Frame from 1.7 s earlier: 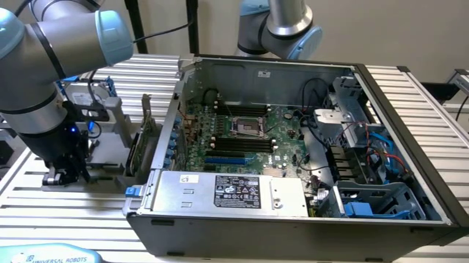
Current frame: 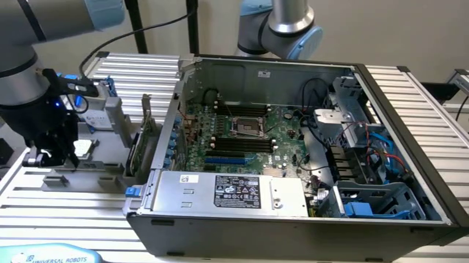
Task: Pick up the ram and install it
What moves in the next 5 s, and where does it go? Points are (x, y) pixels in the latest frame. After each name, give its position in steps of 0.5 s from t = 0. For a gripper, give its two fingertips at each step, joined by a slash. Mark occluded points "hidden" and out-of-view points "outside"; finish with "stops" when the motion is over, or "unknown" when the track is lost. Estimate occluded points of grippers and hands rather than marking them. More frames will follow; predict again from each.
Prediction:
green RAM stick: (65, 165) (62, 158) (59, 150) (58, 143) (61, 135) (63, 128) (66, 120) (74, 114) (86, 109) (100, 106) (116, 105)
gripper: (72, 165)/(72, 167) (68, 158)/(67, 159) (64, 150)/(63, 152) (60, 142)/(59, 144) (59, 133)/(58, 135) (63, 125)/(62, 126) (71, 119)/(70, 120) (80, 113)/(79, 115) (92, 108)/(91, 110) (107, 105)/(106, 107) (122, 104)/(121, 106)

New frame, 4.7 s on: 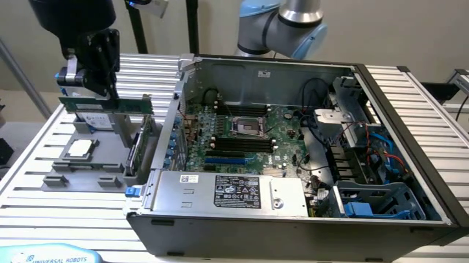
green RAM stick: (106, 105) (122, 105) (138, 105) (153, 105) (169, 104) (183, 104) (198, 104) (213, 104) (225, 103) (232, 100) (235, 99)
gripper: (113, 105)/(112, 106) (128, 104)/(128, 106) (144, 104)/(143, 106) (159, 104)/(158, 106) (174, 104)/(174, 106) (189, 104)/(189, 106) (204, 104)/(204, 106) (219, 104)/(219, 106) (230, 103)/(230, 104) (236, 100)/(236, 102) (239, 98)/(239, 99)

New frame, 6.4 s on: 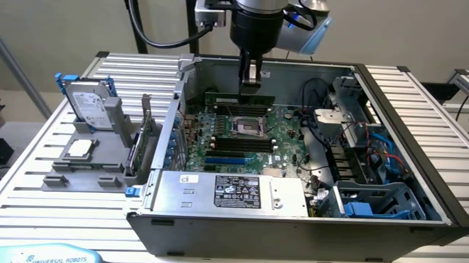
green RAM stick: (240, 99) (245, 102) (246, 103) (246, 103) (246, 103) (246, 106) (245, 109) (245, 112) (246, 115) (247, 119) (247, 122)
gripper: (243, 100)/(243, 101) (248, 102)/(248, 104) (249, 103)/(249, 104) (249, 103)/(249, 104) (249, 103)/(249, 104) (249, 106)/(249, 107) (248, 109)/(248, 111) (248, 113)/(248, 114) (249, 116)/(249, 117) (251, 119)/(251, 120) (251, 122)/(251, 124)

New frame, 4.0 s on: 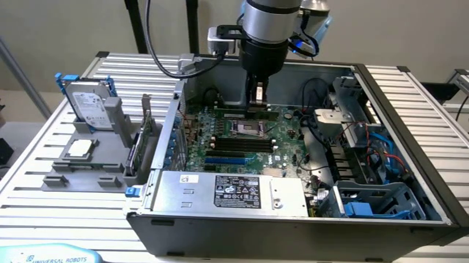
green RAM stick: (246, 115) (247, 119) (247, 122) (247, 125) (247, 128) (246, 131) (245, 134) (245, 137) (244, 139) stops
gripper: (249, 116)/(249, 117) (251, 119)/(251, 120) (251, 122)/(251, 124) (250, 125)/(250, 127) (250, 129)/(250, 130) (249, 132)/(249, 133) (248, 135)/(248, 136) (247, 138)/(247, 139) stops

